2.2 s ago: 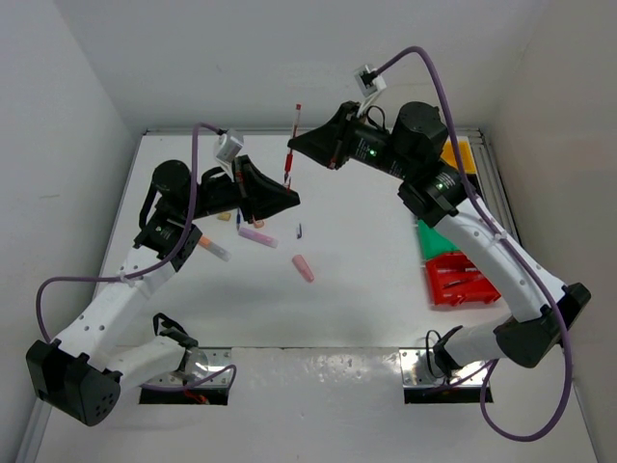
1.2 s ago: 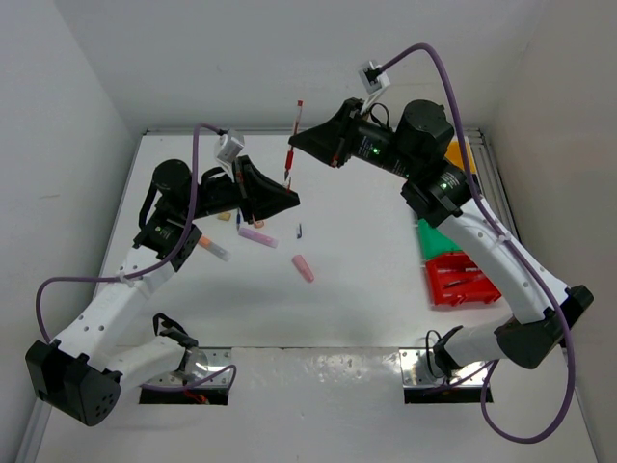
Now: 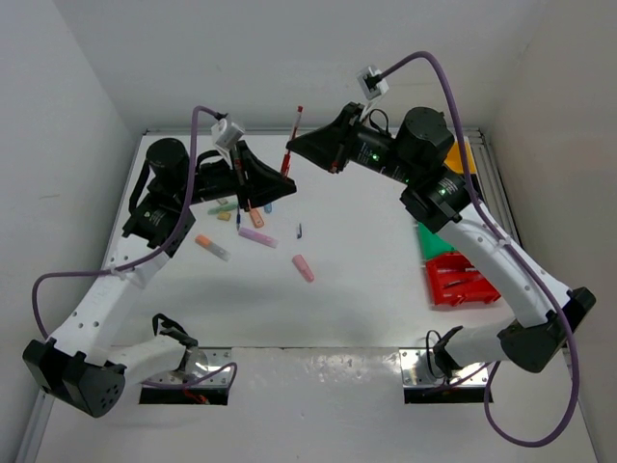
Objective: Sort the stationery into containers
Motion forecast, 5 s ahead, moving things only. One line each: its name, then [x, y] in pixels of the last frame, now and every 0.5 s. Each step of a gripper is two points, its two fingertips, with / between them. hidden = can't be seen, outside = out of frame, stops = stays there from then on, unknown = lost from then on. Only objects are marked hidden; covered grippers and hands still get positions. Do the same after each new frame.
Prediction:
robot's right gripper: [288, 144]/[289, 144] [286, 143]/[287, 143] [272, 170]/[281, 161] [273, 144]/[285, 131] [275, 123]/[286, 111] [277, 114]/[285, 106] [281, 109]/[282, 108] [278, 121]/[279, 120] stops

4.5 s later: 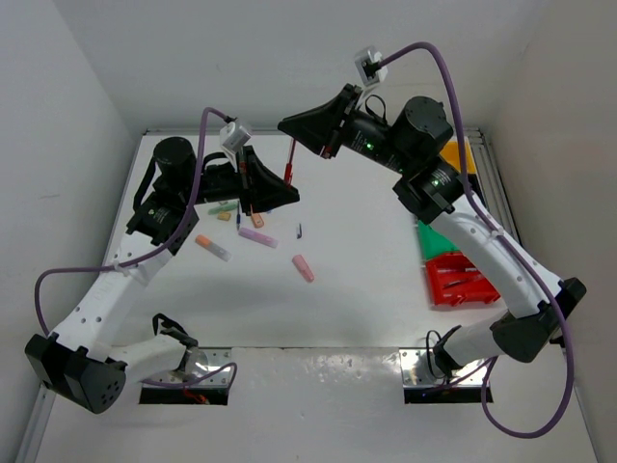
red pen: [291, 155] [292, 154] [292, 152] [287, 179] [292, 165] [303, 154] [299, 167] [299, 165] [303, 180] [306, 199] [308, 211]
red pen cap: [287, 184] [288, 183] [288, 180] [287, 207] [291, 193] [299, 182] [295, 196] [293, 195] [295, 209] [296, 226] [296, 237]
robot's left gripper: [298, 190]/[299, 193] [299, 188]/[300, 191] [299, 187]/[300, 190] [295, 172]/[295, 173] [289, 157]/[299, 181] [284, 160]/[295, 185] [296, 171]/[304, 185] [301, 180]/[301, 182] [305, 201]/[305, 201] [306, 214]/[306, 214] [311, 233]/[311, 233]
robot's right gripper: [279, 126]/[280, 125] [280, 124]/[281, 123] [280, 121]/[281, 120] [271, 150]/[272, 149] [278, 132]/[279, 131] [296, 123]/[297, 123] [288, 132]/[289, 132] [296, 123]/[309, 116] [338, 190]/[344, 168] [319, 233]/[313, 215] [314, 228]/[307, 215]

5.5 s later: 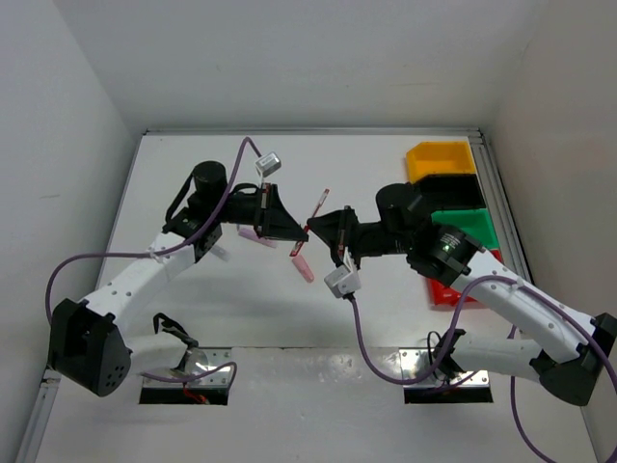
red pen: [310, 221] [314, 229] [369, 231] [424, 237] [451, 254] [461, 266] [463, 275] [460, 281] stops
red pen cap: [297, 247] [300, 252] hidden hidden [478, 268] hidden hidden hidden [479, 290] stops
robot's left gripper: [309, 237]/[309, 237] [306, 231]/[307, 234] [266, 190]/[273, 192] [253, 180]/[262, 182] [245, 184]/[254, 186] [242, 191]/[253, 191] [232, 187]/[250, 189] [222, 185]/[237, 189] [236, 200]/[251, 202] [222, 195]/[245, 195] [205, 196]/[229, 194]
robot's right gripper: [307, 225]/[307, 224] [310, 234]/[310, 233] [355, 233]/[355, 232] [437, 245]/[438, 244] [456, 256]/[456, 256] [462, 269]/[462, 268] [466, 276]/[466, 273] [457, 256]/[462, 238] [394, 224]/[403, 214] [323, 213]/[335, 209] [302, 221]/[317, 218]

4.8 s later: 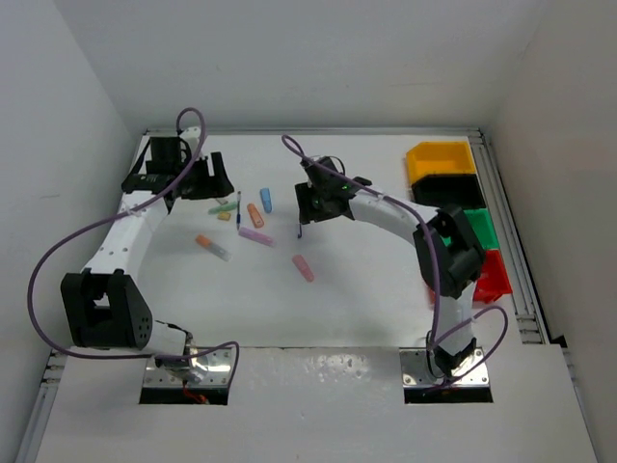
blue pen cap: [300, 231] [300, 231] [300, 231] [299, 229] [297, 224] [296, 170] [277, 187] [280, 199] [284, 205] [284, 210] [284, 212]
robot's left gripper: [208, 190]/[232, 188] [204, 202]/[227, 199] [200, 204]/[224, 201] [200, 206]/[223, 203] [217, 212]/[236, 209] [243, 198]/[251, 207] [276, 200]/[278, 210] [277, 194]/[276, 204] [277, 194]/[276, 201] [278, 190]/[278, 194] [280, 194]/[280, 195]
robot's right gripper: [303, 219]/[318, 215] [297, 226]/[312, 223] [297, 231]/[308, 228] [299, 230]/[303, 229] [296, 229]/[298, 228] [298, 163]/[299, 164] [274, 183]/[274, 182] [280, 197]/[280, 196] [282, 200]/[281, 199] [282, 208]/[282, 208] [282, 209]/[282, 208]

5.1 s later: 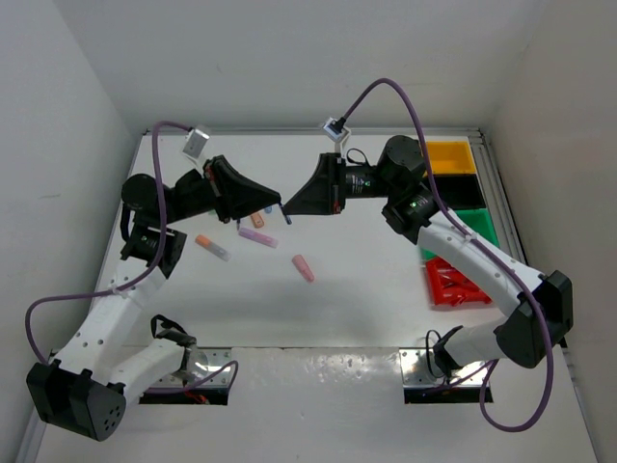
blue pen cap: [284, 212] [280, 198] [275, 195] [274, 200] [276, 201] [290, 202] [310, 205] [321, 210] [327, 214] stops
robot's left gripper: [280, 195]/[280, 195] [277, 181]/[277, 181] [267, 186]/[267, 186] [270, 190]/[270, 190] [271, 188]/[271, 188] [256, 188]/[273, 184] [235, 174]/[250, 176] [232, 191]/[242, 192] [238, 188]/[246, 189] [236, 199]/[244, 199] [235, 207]/[243, 208]
robot's right gripper: [282, 209]/[282, 208] [293, 202]/[298, 195] [289, 208]/[302, 192] [276, 208]/[290, 192] [275, 203]/[278, 199] [278, 203]/[280, 201] [318, 215]/[320, 214] [326, 220]/[328, 218] stops

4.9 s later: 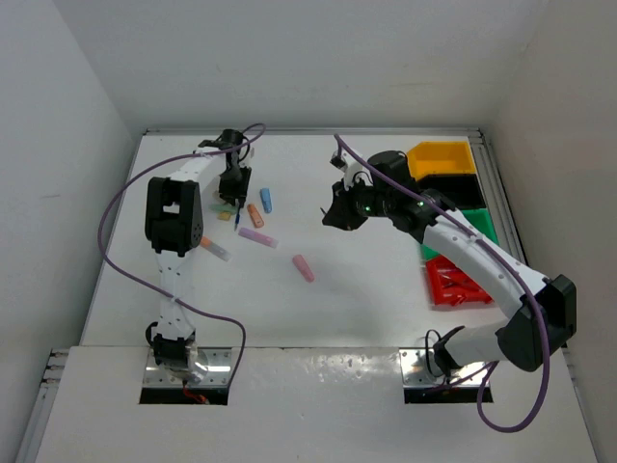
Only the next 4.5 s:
blue pen cap: [327, 213] [325, 213] [313, 195] [301, 176] [285, 180] [279, 178] stops
blue pen: [238, 210] [244, 211] [246, 171] [248, 131] [258, 131] [260, 134] [264, 136] [267, 142] [266, 149] [265, 150]
robot's left gripper: [235, 205]/[243, 206] [245, 210]/[247, 210] [212, 90]/[215, 90] [243, 117]/[245, 119] [255, 124]/[256, 126] [260, 127]/[261, 129] [263, 129]/[264, 131] [267, 135]/[268, 137] [268, 146]/[269, 148] [267, 144]/[268, 146]
robot's right gripper: [325, 219]/[326, 218] [324, 219]/[325, 218] [315, 189]/[317, 187] [297, 174]/[299, 172] [279, 181]/[281, 179] [274, 179]/[276, 177] stops

